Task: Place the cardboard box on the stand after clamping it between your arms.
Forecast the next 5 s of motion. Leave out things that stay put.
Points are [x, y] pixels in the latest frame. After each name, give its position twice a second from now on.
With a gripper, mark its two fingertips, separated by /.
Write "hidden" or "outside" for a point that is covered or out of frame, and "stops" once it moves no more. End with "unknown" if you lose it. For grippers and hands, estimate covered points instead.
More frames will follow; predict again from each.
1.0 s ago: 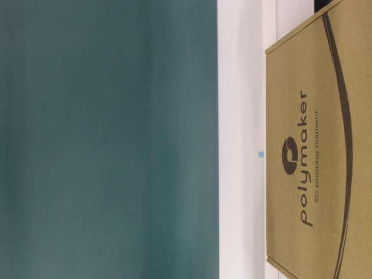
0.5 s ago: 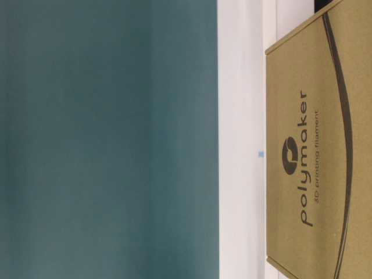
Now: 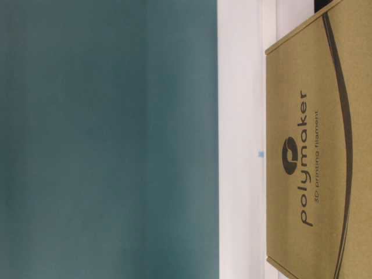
brown cardboard box: [340, 152] [340, 152] [340, 152] [343, 153] [274, 158] [205, 163] [204, 153] [207, 151] [209, 153] [216, 152] [219, 150]
left gripper: outside outside outside outside outside outside [199, 264]/[199, 274] [203, 262]/[203, 271] [204, 254]/[204, 261] [205, 244]/[206, 251] [208, 240]/[209, 247]
right gripper: outside outside [340, 12]/[341, 2] [344, 24]/[346, 14] [272, 24]/[274, 13] [200, 24]/[202, 13] [199, 38]/[201, 29] [205, 48]/[207, 40] [215, 54]/[217, 48] [227, 58]/[228, 53] [230, 59]/[232, 54]

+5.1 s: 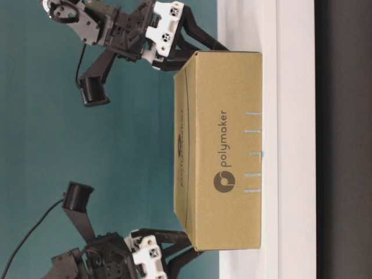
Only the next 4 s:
left gripper: [209, 239]/[210, 246] [214, 272]/[215, 278] outside outside outside outside outside outside outside
right gripper: [231, 59]/[233, 54] [218, 45]/[221, 38] [170, 23]/[176, 17] outside outside outside outside outside outside

